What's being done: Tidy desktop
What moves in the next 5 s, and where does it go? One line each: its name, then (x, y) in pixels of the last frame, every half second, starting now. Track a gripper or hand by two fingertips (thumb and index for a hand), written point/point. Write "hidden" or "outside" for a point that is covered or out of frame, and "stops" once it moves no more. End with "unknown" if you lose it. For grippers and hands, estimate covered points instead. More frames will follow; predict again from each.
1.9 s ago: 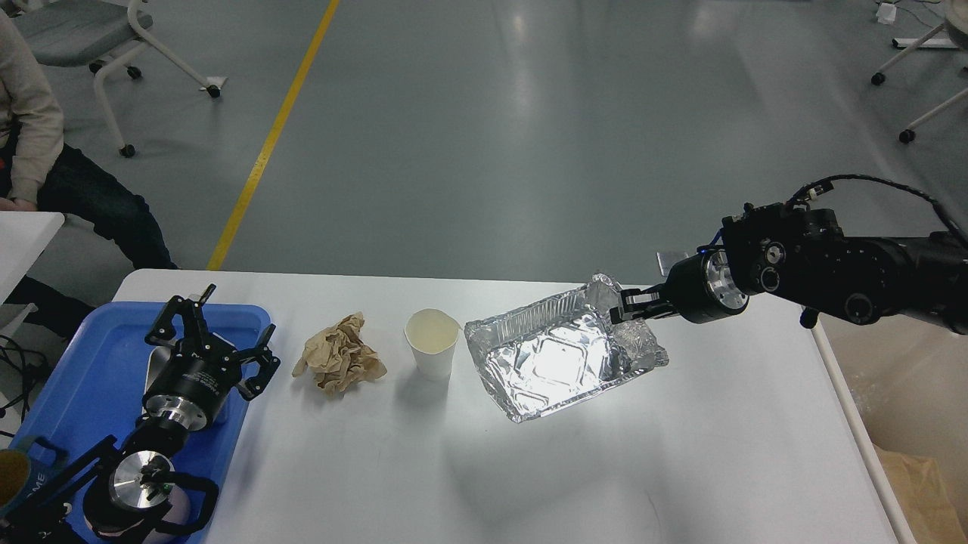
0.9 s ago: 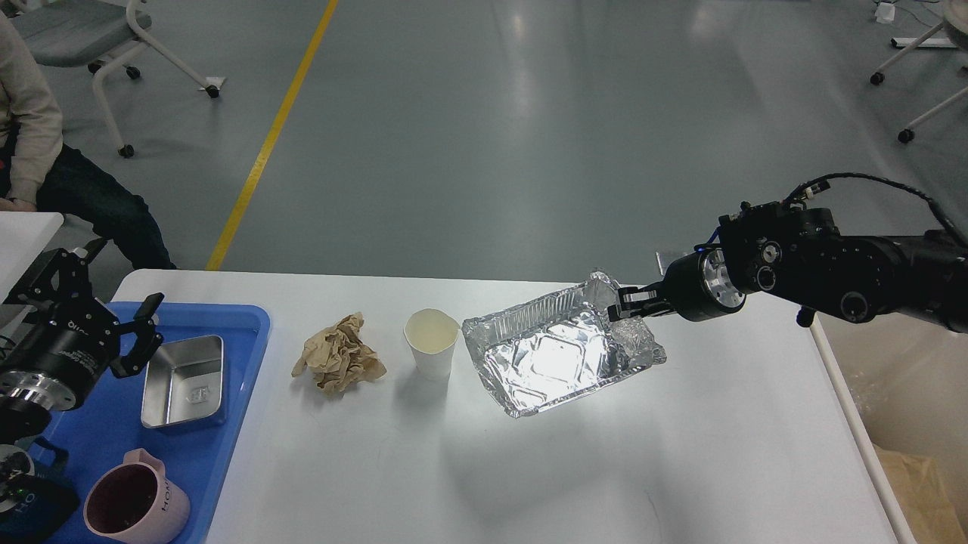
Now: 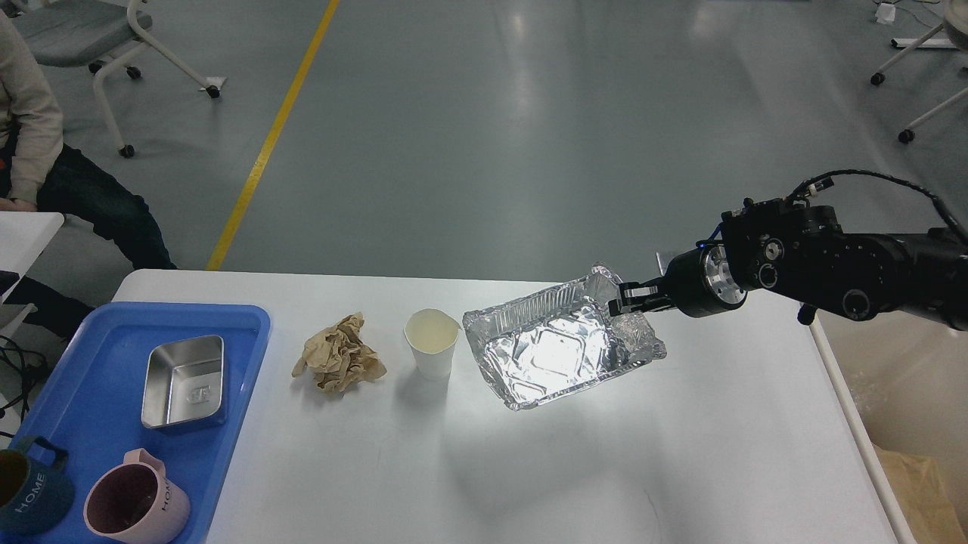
aluminium foil tray: (563, 342) (560, 342) (558, 342) (557, 342) (542, 343) stops
white paper cup: (431, 342) (431, 342) (431, 342) (431, 342) (431, 342) (431, 342) (431, 342) (431, 344) (431, 352) (426, 353) (346, 335)
human hand on the right: (8, 202)/(15, 212) (8, 202)/(15, 212) (8, 202)/(15, 212) (8, 202)/(15, 212) (8, 202)/(15, 212) (8, 202)/(15, 212) (5, 200)/(15, 212) (2, 196)/(12, 212) outside outside (76, 189)/(101, 202)
robot's left gripper: outside/(10, 268) (100, 247)/(108, 310) (119, 285)/(87, 328) (151, 268)/(121, 310) (242, 268)/(208, 307) (374, 303)/(334, 331) (404, 313)/(363, 337) (437, 327)/(402, 347) (423, 353)/(412, 358) (414, 360)/(414, 360) (319, 338)/(319, 338)
robot's right gripper: (606, 309)/(606, 309) (604, 308)/(604, 308) (602, 308)/(602, 308) (600, 308)/(600, 308) (586, 310)/(586, 310) stops

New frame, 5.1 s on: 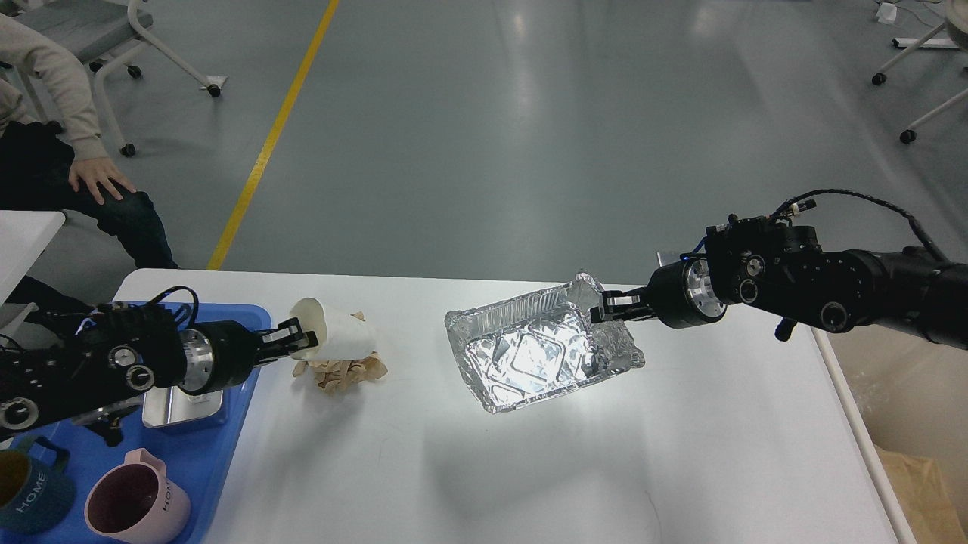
aluminium foil tray: (543, 345) (540, 344) (532, 348) (524, 347) stops
white paper cup: (330, 331) (292, 295) (336, 261) (457, 266) (508, 288) (532, 319) (535, 337) (541, 340) (527, 347) stops
human hand on the right: (76, 189)/(101, 202) (69, 190)/(90, 206) (66, 196)/(83, 208) (95, 190)/(110, 201) (95, 190)/(109, 202) (94, 190)/(108, 203) (107, 195)/(135, 209) (100, 195)/(126, 209) (109, 195)/(133, 207) stops
robot's left gripper: (299, 333)/(299, 333) (238, 306)/(237, 307) (326, 267)/(325, 267) (443, 260)/(441, 260) (497, 285)/(494, 285) (517, 315)/(512, 314) (532, 308)/(492, 304) (546, 289)/(506, 288) (540, 256)/(500, 262) (402, 219)/(361, 235) (233, 238)/(191, 266)
robot's right gripper: (587, 315)/(587, 315) (588, 311)/(588, 311) (576, 317)/(576, 317) stops

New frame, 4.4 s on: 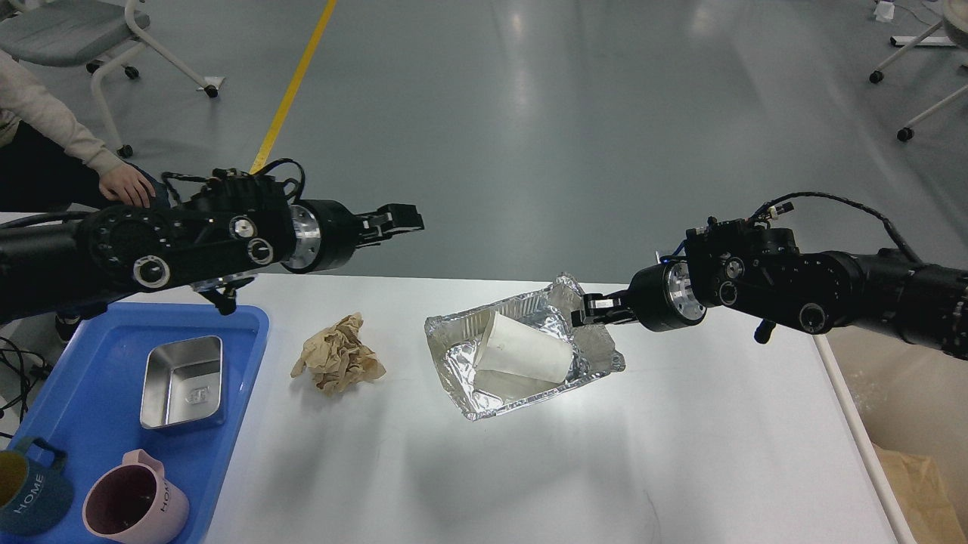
aluminium foil tray: (522, 349) (522, 349) (523, 349) (521, 349) (521, 349) (524, 350) (526, 353) (524, 354) (527, 361) (534, 370) (534, 370)
white paper cup: (522, 351) (522, 350) (522, 349) (521, 349) (521, 349) (524, 350) (526, 353) (524, 354) (527, 361) (534, 372) (534, 372)
crumpled brown paper: (339, 357) (339, 357) (339, 357) (339, 357) (339, 357) (339, 357) (341, 357) (343, 357) (344, 326) (358, 264) (413, 237)
human hand on the right: (109, 196)/(133, 207) (110, 196)/(134, 207) (111, 195)/(134, 207) (110, 196)/(134, 209) (109, 196)/(133, 209) (110, 196)/(134, 209) (110, 196)/(135, 209) (110, 196)/(135, 209) (90, 193)/(108, 205) outside outside
robot's left gripper: (422, 220)/(380, 235) (253, 239)/(212, 265) (94, 245)/(55, 287) (75, 260)/(41, 305) (246, 285)/(208, 317) (304, 322)/(261, 344) (329, 338)/(282, 350) (328, 352)/(316, 355) (332, 336)/(332, 336) (332, 285)/(332, 285) (382, 254)/(382, 254)
robot's right gripper: (569, 319)/(569, 319) (570, 319)/(570, 319) (570, 319)/(570, 319) (569, 319)/(569, 319) (570, 319)/(570, 319) (571, 320)/(571, 320) (572, 322)/(572, 322) (571, 323)/(571, 323) (572, 329)/(572, 329) (579, 344)/(579, 344) (579, 344)/(579, 344)

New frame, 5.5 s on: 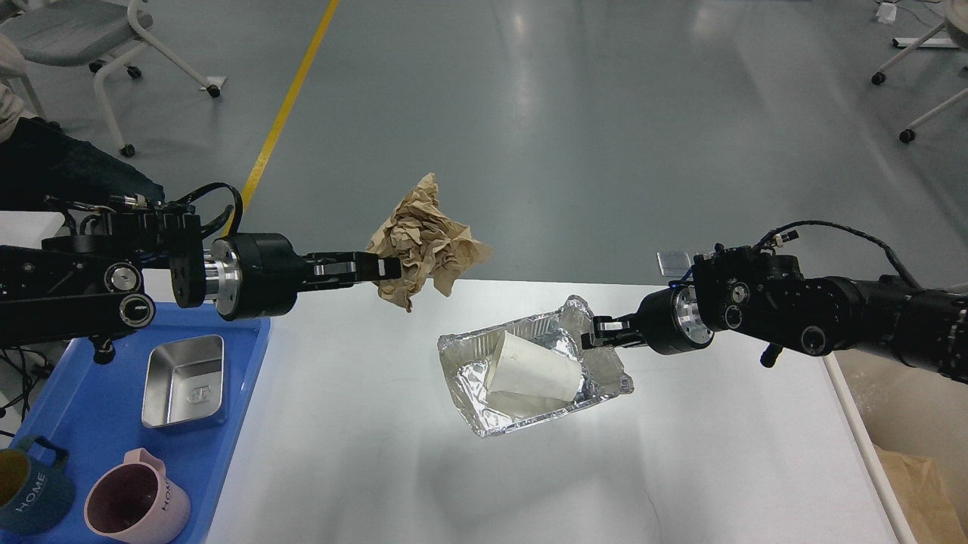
aluminium foil tray: (534, 369) (536, 368) (533, 367) (537, 365) (539, 361) (559, 357) (630, 335) (741, 300) (894, 325) (898, 433) (892, 459)
white paper cup: (534, 370) (538, 370) (542, 365) (553, 364) (560, 364) (580, 363) (648, 345) (752, 314) (908, 347) (887, 429) (874, 449)
crumpled brown paper: (425, 245) (484, 352) (493, 368) (493, 371) (494, 368) (515, 360) (589, 324) (705, 272) (872, 290) (869, 386) (862, 411)
robot's left gripper: (403, 269)/(403, 269) (453, 362)/(453, 362) (475, 369)/(464, 366) (494, 363)/(444, 350) (460, 306)/(410, 304) (330, 208)/(295, 242) (221, 178)/(253, 235) (156, 236)/(215, 272) (127, 235)/(197, 261) (132, 226)/(200, 253) (127, 227)/(191, 260)
robot's right gripper: (579, 341)/(579, 341) (582, 342)/(582, 342) (579, 341)/(579, 341) (580, 337)/(580, 337) (587, 337)/(587, 337) (608, 344)/(608, 344) (671, 341)/(671, 342) (793, 320)/(794, 321) (928, 360)/(932, 373) outside outside

